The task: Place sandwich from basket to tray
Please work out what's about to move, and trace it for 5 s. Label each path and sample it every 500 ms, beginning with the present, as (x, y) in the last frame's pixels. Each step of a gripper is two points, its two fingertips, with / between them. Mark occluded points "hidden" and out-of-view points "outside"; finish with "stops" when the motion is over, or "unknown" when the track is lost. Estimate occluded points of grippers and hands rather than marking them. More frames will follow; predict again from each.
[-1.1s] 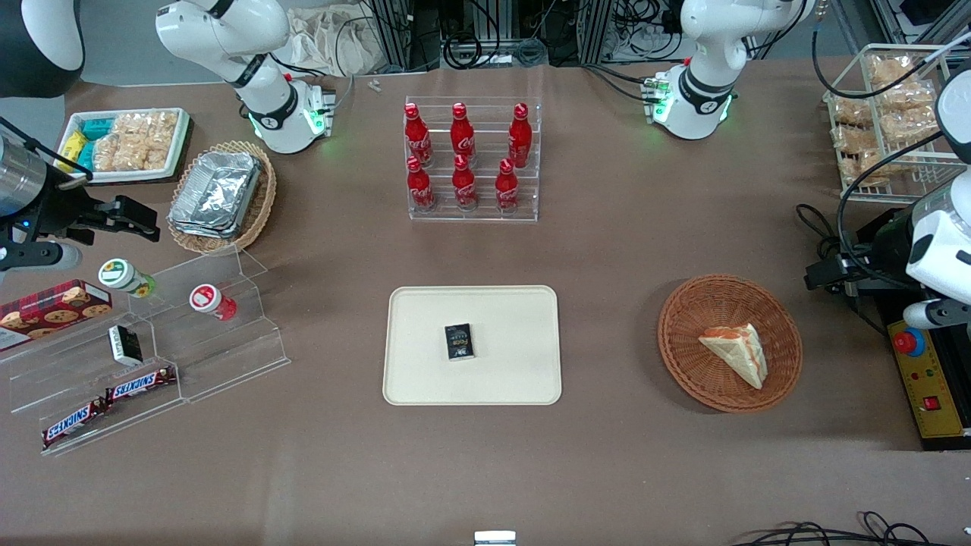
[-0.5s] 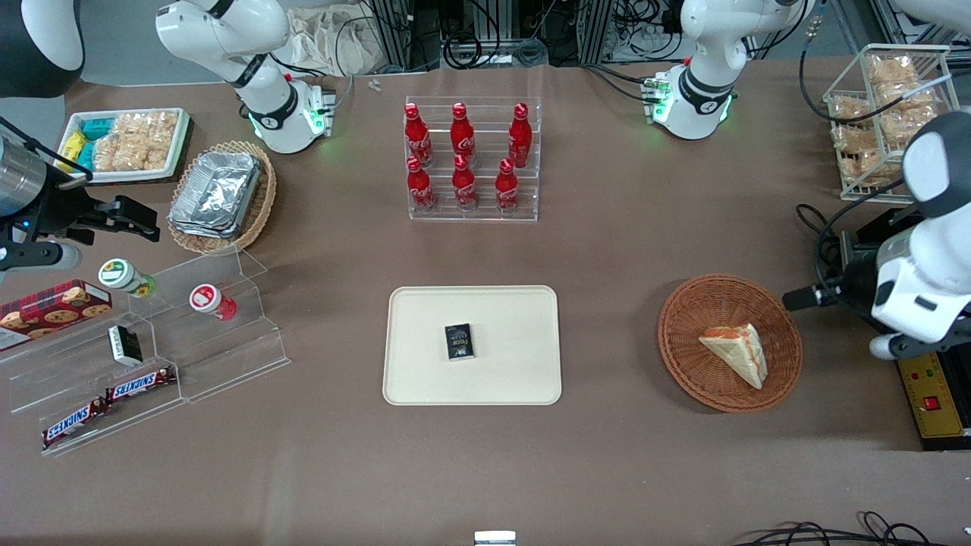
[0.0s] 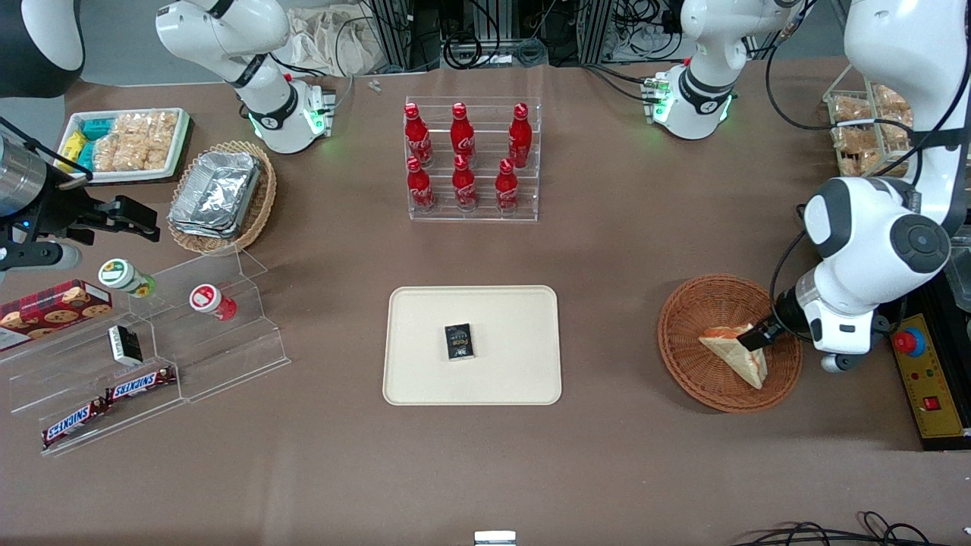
triangular sandwich: (737, 352) (737, 352) (737, 352) (737, 352) (730, 334) (669, 333) (574, 351) (532, 365) stops
gripper: (750, 349)/(779, 321) (737, 353)/(762, 324) (733, 355)/(755, 325) (738, 353)/(749, 338) (741, 340)/(747, 333) (678, 308)/(688, 304) (557, 332)/(566, 332) (533, 352)/(542, 352) (524, 364)/(550, 362) (573, 371)/(622, 361) (668, 297)/(719, 279)

